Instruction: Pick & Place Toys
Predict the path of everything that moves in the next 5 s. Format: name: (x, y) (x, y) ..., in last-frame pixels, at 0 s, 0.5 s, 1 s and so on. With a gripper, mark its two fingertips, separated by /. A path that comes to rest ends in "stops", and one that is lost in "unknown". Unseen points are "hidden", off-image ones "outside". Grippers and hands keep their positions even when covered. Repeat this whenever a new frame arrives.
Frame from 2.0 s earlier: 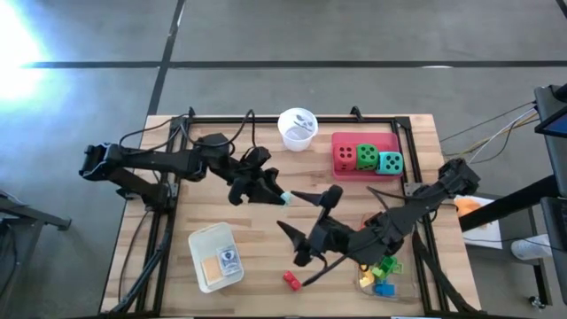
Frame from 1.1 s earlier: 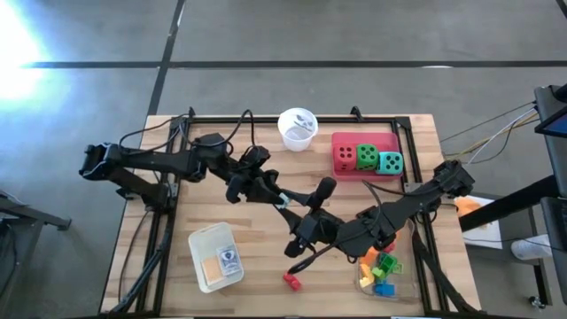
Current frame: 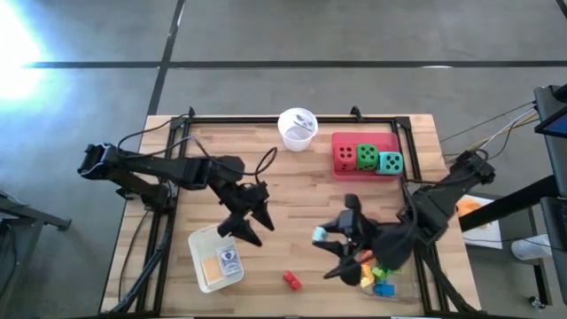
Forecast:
light blue toy block: (319, 234) (376, 260) hidden hidden hidden hidden (375, 265) (375, 265) hidden hidden (375, 265)
robot's left gripper: (273, 232)/(260, 247) (261, 217)/(250, 235) (246, 200)/(236, 220) (245, 197)/(236, 218) (245, 197)/(236, 217) (246, 196)/(237, 217) (245, 196)/(237, 217) (242, 198)/(234, 219) (229, 197)/(219, 219) (222, 198)/(213, 219) (213, 195)/(203, 217)
robot's right gripper: (312, 240)/(313, 230) (369, 264)/(374, 258) (385, 272)/(391, 267) (372, 266)/(378, 261) (375, 267)/(380, 262) (374, 267)/(380, 263) (369, 273)/(384, 260) (369, 278)/(385, 264) (327, 275)/(345, 261) (288, 271)/(304, 253) (288, 286)/(301, 267)

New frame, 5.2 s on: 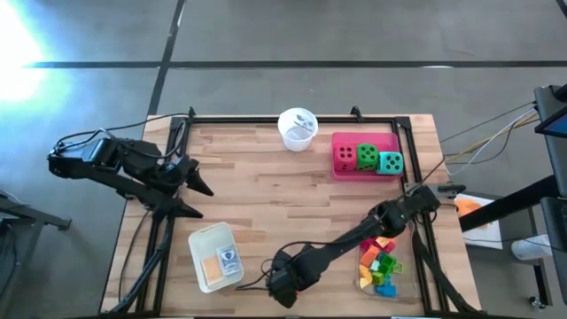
robot's left gripper: (213, 195)/(203, 217) (213, 195)/(203, 217) (214, 193)/(205, 214) (214, 193)/(205, 214) (214, 192)/(205, 214) (211, 190)/(202, 212) (211, 190)/(202, 212) (214, 185)/(208, 208) (215, 186)/(209, 208) (215, 186)/(209, 208) (213, 181)/(207, 207)
robot's right gripper: (289, 287)/(302, 267) (295, 285)/(304, 270) (301, 279)/(304, 273) (310, 257)/(314, 251) (347, 232)/(353, 228) (376, 236)/(382, 234) (374, 242)/(380, 240) (370, 238)/(376, 237) (370, 239)/(376, 237) (366, 240)/(378, 237) (365, 243)/(384, 237)

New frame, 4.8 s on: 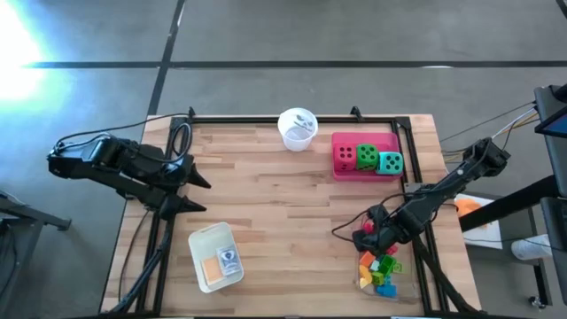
robot's left gripper: (211, 188)/(206, 210) (214, 170)/(210, 197) (214, 162)/(211, 187) (212, 162)/(211, 185) (211, 159)/(213, 182) (216, 168)/(218, 188) (216, 171)/(218, 191) (219, 175)/(220, 194) (221, 178)/(223, 198) (225, 182)/(222, 204) (225, 182)/(222, 204)
robot's right gripper: (363, 243)/(382, 238) (369, 232)/(377, 229) (358, 221)/(359, 219) (364, 197)/(364, 187) (383, 198)/(377, 185) (384, 206)/(376, 193) (378, 202)/(371, 190) (372, 204)/(365, 193) stops

